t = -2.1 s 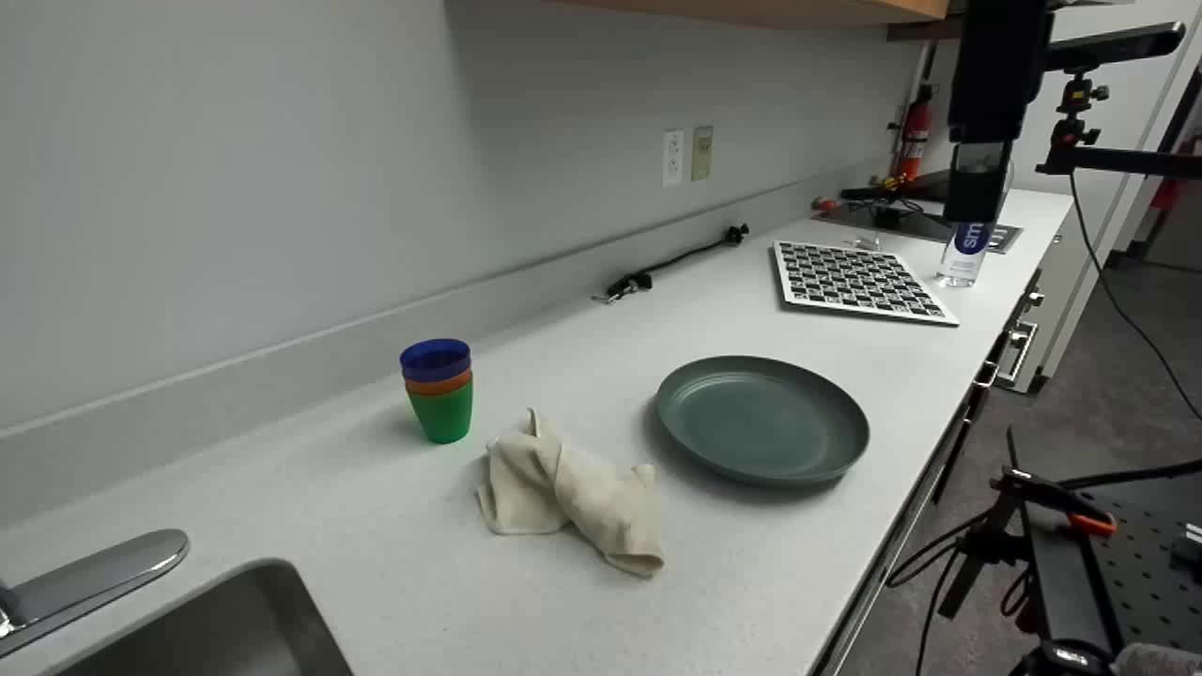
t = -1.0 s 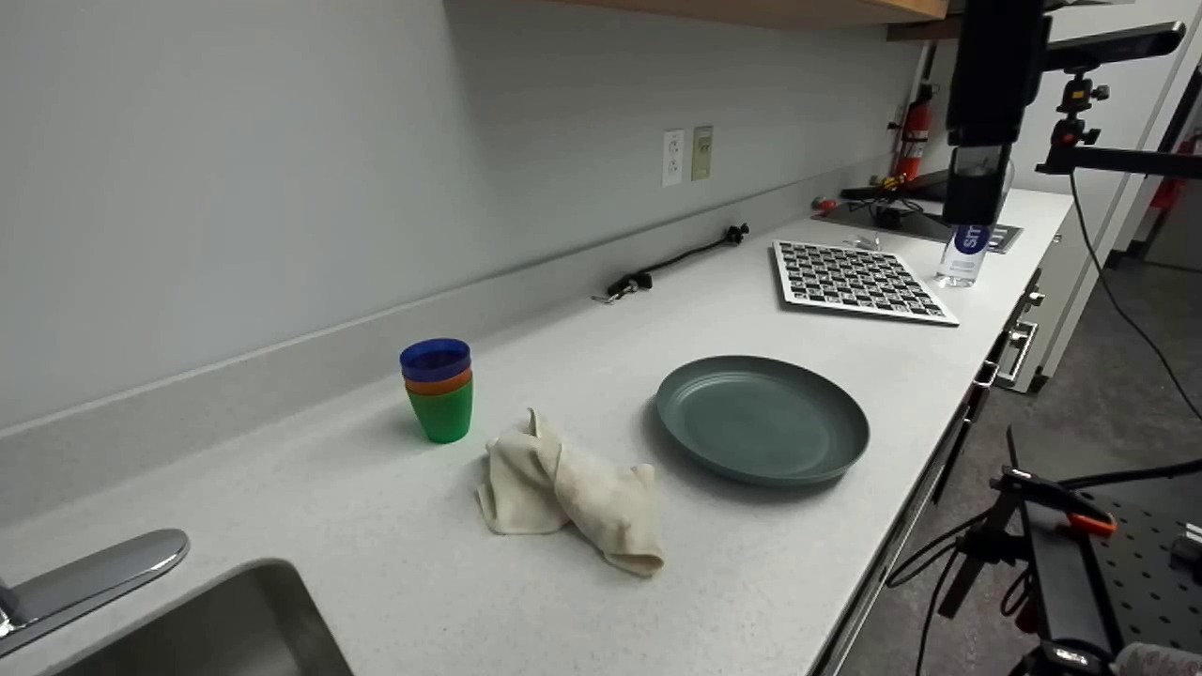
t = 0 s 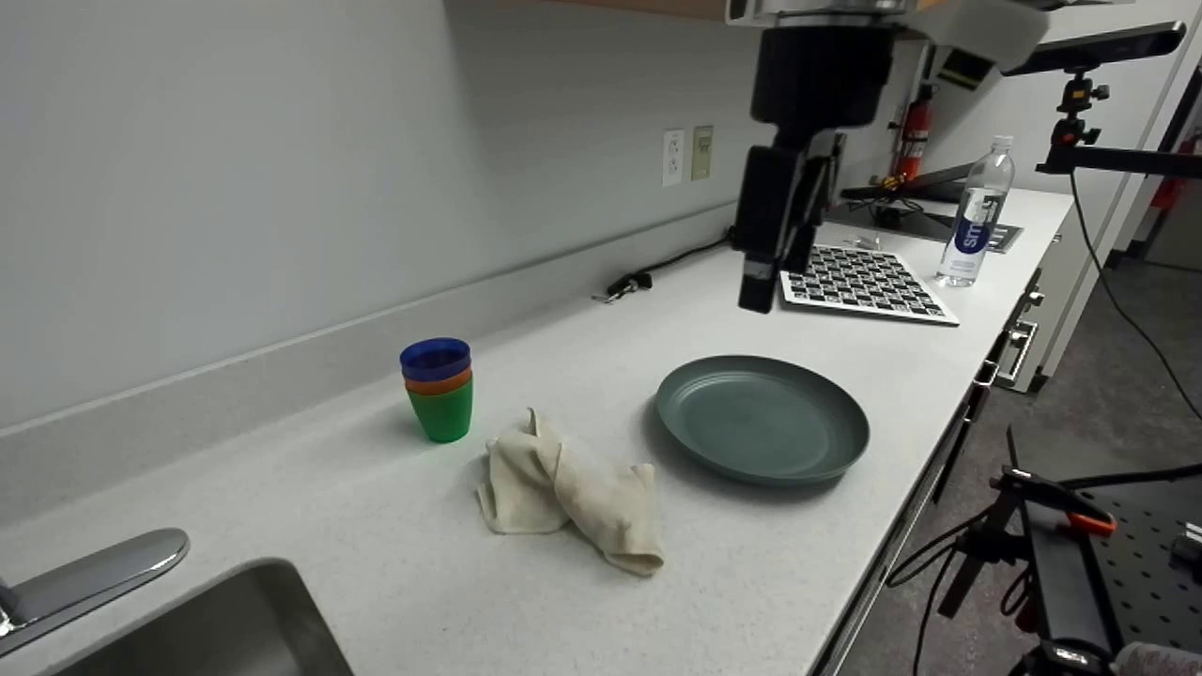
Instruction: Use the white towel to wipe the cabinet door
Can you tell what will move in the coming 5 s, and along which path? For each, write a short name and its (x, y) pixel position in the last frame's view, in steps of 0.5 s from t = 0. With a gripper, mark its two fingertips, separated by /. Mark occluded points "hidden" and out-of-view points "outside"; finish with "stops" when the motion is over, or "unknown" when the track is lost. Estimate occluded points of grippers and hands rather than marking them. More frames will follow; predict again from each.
white towel: (571, 494) (571, 494) (571, 494) (571, 494) (570, 494) (563, 495) (556, 497) (555, 491) (580, 460) (646, 397) (741, 313)
gripper: (791, 270)/(756, 306) (738, 301)/(697, 338) (740, 301)/(700, 336) (664, 342)/(627, 379) (611, 419)/(569, 461) (597, 457)/(555, 502) (581, 477)/(552, 512) (563, 477)/(558, 483) (578, 444)/(575, 447) (671, 356)/(669, 359) (771, 266)/(769, 268)

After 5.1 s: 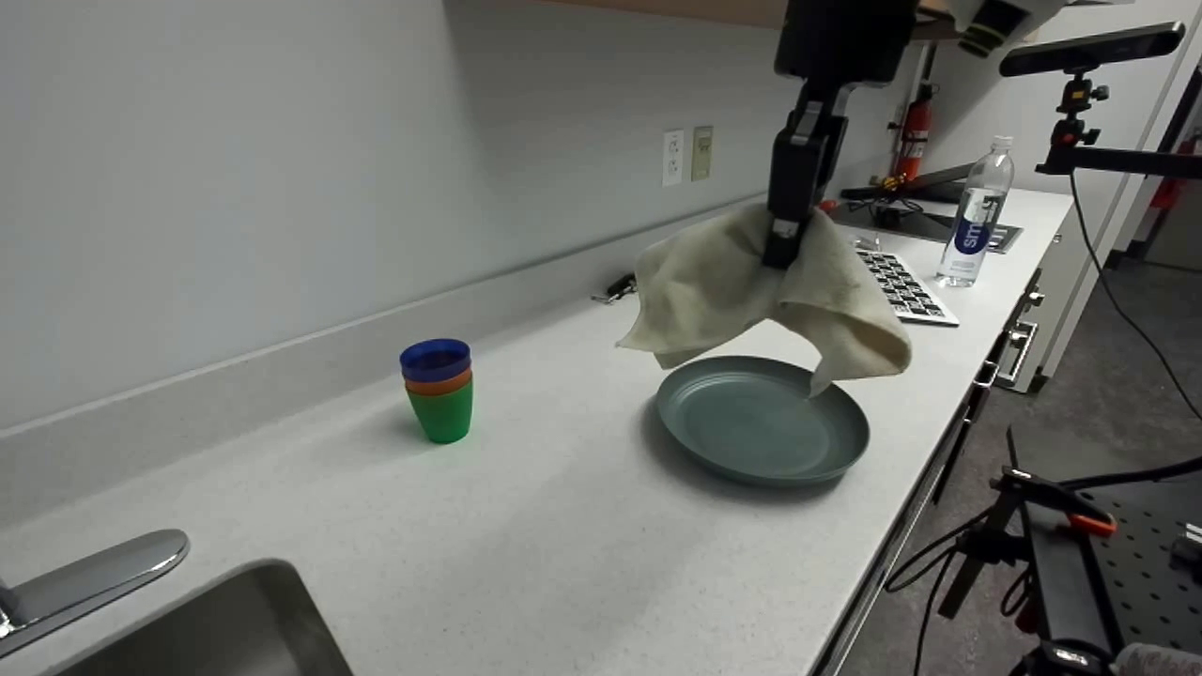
white towel: (766, 291) (768, 291) (774, 238) (782, 153) (783, 47) (746, 2) (735, 0) hidden hidden hidden hidden
gripper: (779, 262)/(777, 264) (781, 265)/(780, 267) (794, 212)/(791, 213) (812, 139)/(809, 139) (818, 18)/(815, 17) outside outside outside outside outside outside

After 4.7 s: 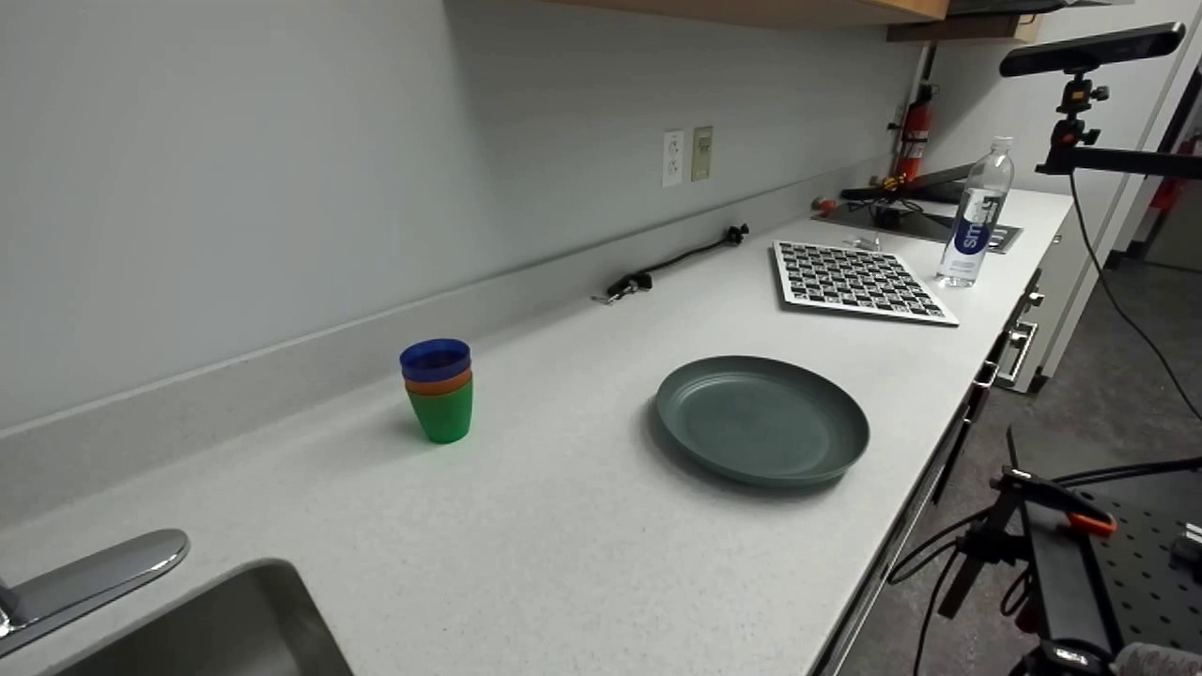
white towel: hidden hidden hidden (748, 6) (743, 32) (770, 0) hidden hidden hidden (759, 0) (767, 50)
gripper: outside outside outside outside outside outside outside outside outside outside (775, 23)/(770, 21)

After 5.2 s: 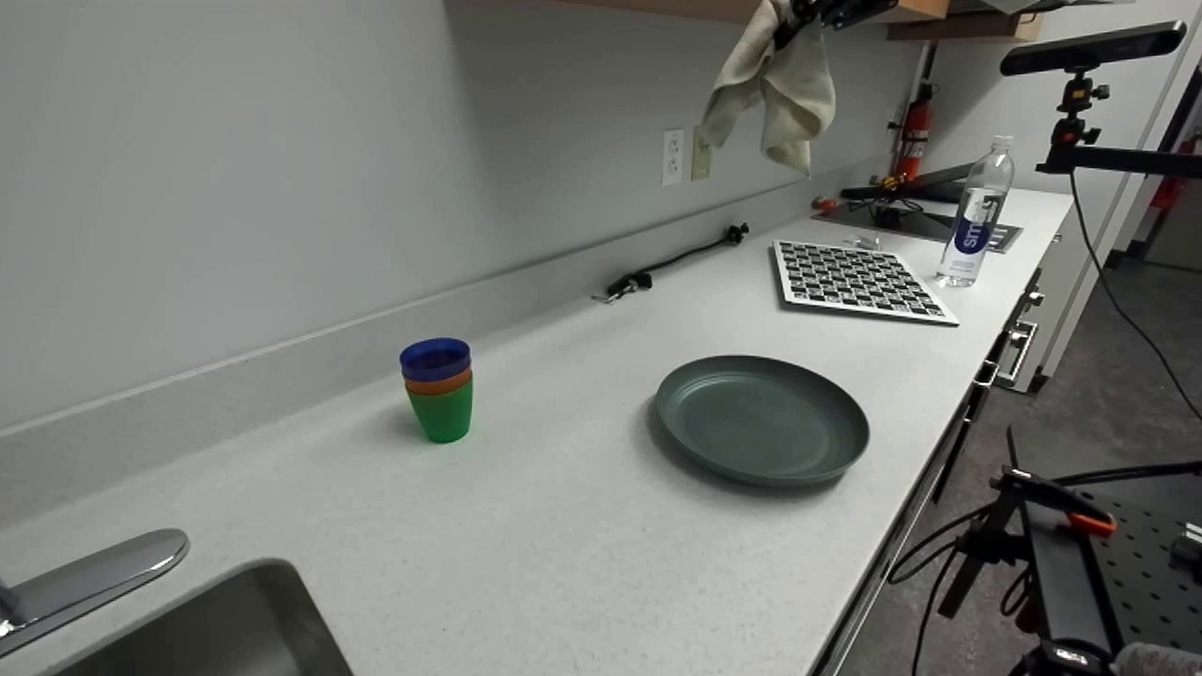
white towel: (772, 81) (781, 5) hidden hidden hidden (757, 0) (751, 103) (752, 229) (785, 233) (800, 227) (817, 252)
gripper: (783, 44)/(779, 43) outside outside outside outside outside (749, 24)/(746, 21) (754, 215)/(751, 215) (789, 199)/(786, 199) (804, 195)/(801, 195) (836, 205)/(819, 205)

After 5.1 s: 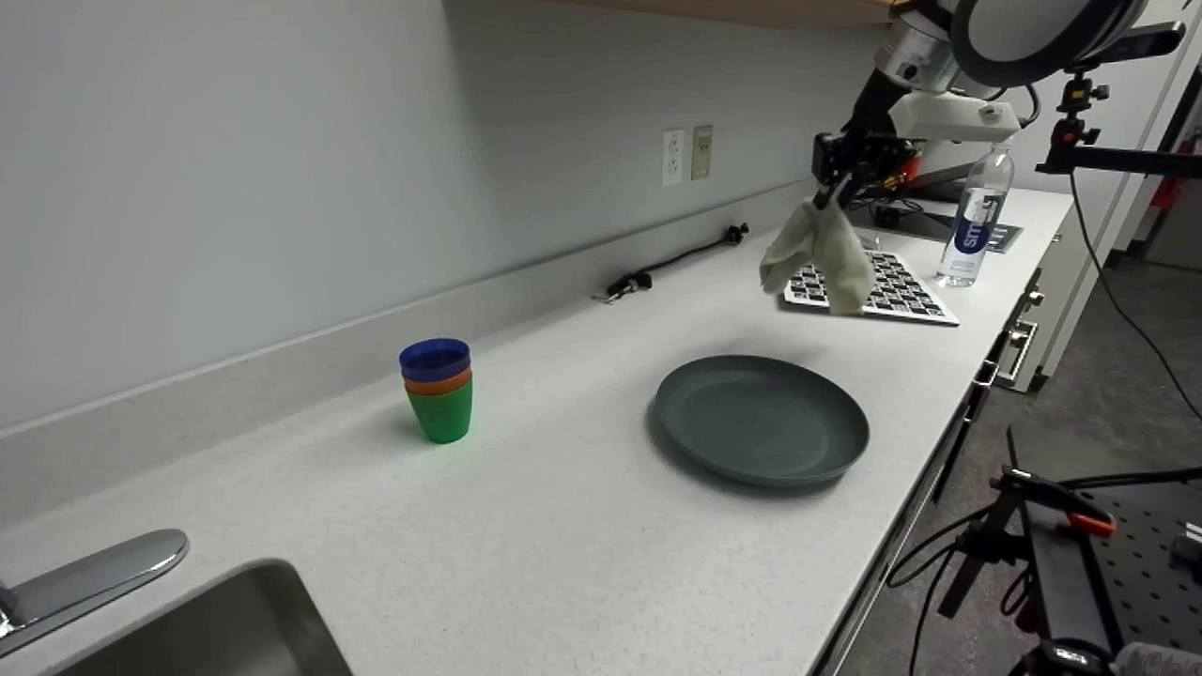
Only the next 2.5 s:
white towel: (819, 255) (805, 331) stops
gripper: (840, 206)/(819, 206) (847, 195)/(798, 193) (852, 163)/(798, 164) (893, 102)/(840, 105) (917, 80)/(866, 82) (917, 80)/(866, 82)

